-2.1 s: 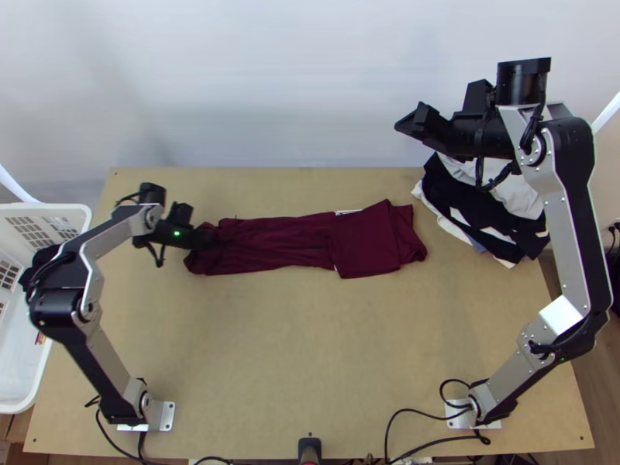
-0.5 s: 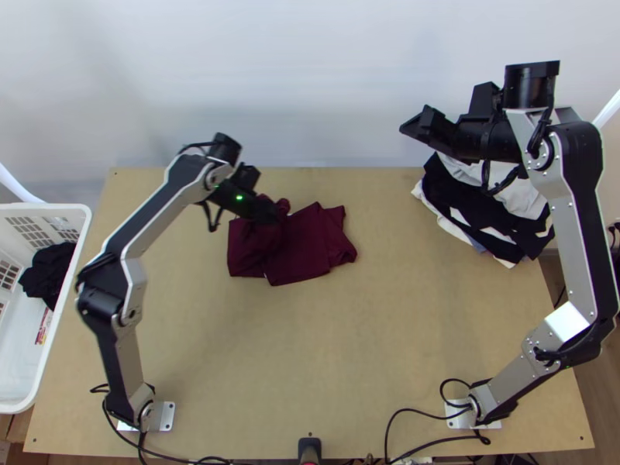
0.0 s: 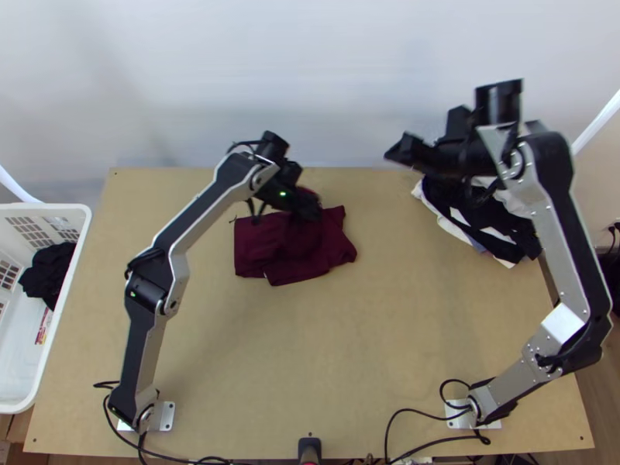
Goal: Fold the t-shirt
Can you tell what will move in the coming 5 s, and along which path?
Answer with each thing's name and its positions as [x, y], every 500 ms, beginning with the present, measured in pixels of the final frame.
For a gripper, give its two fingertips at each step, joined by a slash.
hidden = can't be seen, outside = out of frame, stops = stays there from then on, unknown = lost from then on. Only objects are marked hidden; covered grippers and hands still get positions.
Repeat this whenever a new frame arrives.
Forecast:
robot's left gripper: [317, 215]/[317, 215] [301, 177]/[301, 177] [235, 166]/[235, 166] [207, 159]/[207, 159] [198, 159]/[198, 159] [193, 157]/[193, 157] [190, 157]/[190, 157] [188, 156]/[188, 156] [188, 155]/[188, 155] [189, 151]/[189, 151] [190, 148]/[190, 148]
robot's right gripper: [398, 158]/[398, 158] [373, 192]/[373, 192] [320, 227]/[320, 227] [301, 240]/[301, 240] [300, 230]/[300, 230] [300, 236]/[300, 236] [315, 231]/[315, 231] [351, 230]/[351, 230] [358, 225]/[358, 225] [339, 215]/[339, 215] [343, 224]/[343, 224]

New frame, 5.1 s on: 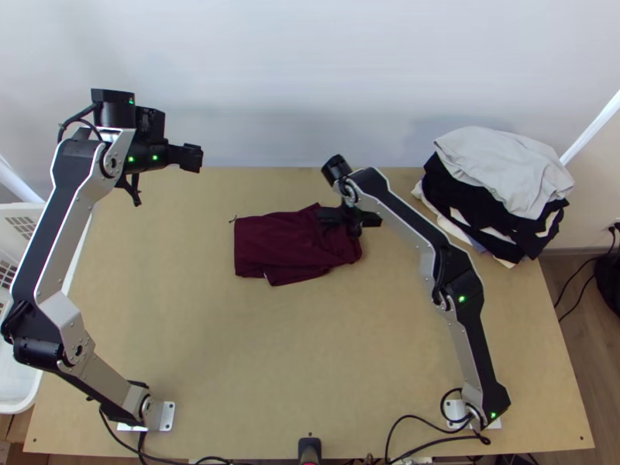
maroon t-shirt: [296, 244] [297, 244] [298, 239] [298, 234] [298, 229] [364, 175] [430, 121] [484, 83] [491, 110] [500, 129] [509, 143]
robot's left gripper: [190, 148]/[190, 148] [190, 142]/[190, 142] [184, 138]/[184, 138] [176, 137]/[176, 137] [175, 138]/[175, 138] [174, 137]/[174, 137] [173, 136]/[173, 136] [180, 136]/[180, 136] [177, 136]/[177, 136] [182, 136]/[182, 136] [189, 138]/[189, 138]
robot's right gripper: [348, 222]/[348, 222] [353, 234]/[353, 234] [337, 228]/[337, 228] [305, 241]/[305, 241] [314, 209]/[314, 209] [387, 134]/[387, 134] [472, 50]/[472, 50] [497, 52]/[497, 52] [511, 86]/[511, 86] [525, 116]/[525, 116] [543, 134]/[543, 134]

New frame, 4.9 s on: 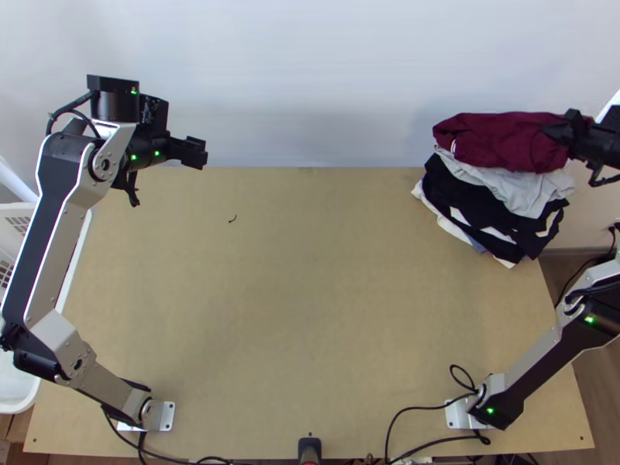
maroon t-shirt: [509, 140] [514, 151] [519, 157] [520, 159] [518, 160] [511, 163] stops
robot's left gripper: [188, 137]/[188, 137] [190, 138]/[190, 138] [191, 138]/[191, 138] [191, 138]/[191, 138] [191, 138]/[191, 138] [194, 139]/[194, 139] [193, 138]/[193, 138] [162, 99]/[162, 99] outside outside [109, 279]/[109, 279]
robot's right gripper: [542, 127]/[542, 127] [556, 144]/[556, 144] [585, 153]/[585, 153] [593, 79]/[593, 79] [546, 128]/[546, 128] [535, 140]/[535, 140] [505, 111]/[505, 111] [543, 85]/[543, 85] outside [615, 228]/[615, 228] [485, 267]/[485, 267]

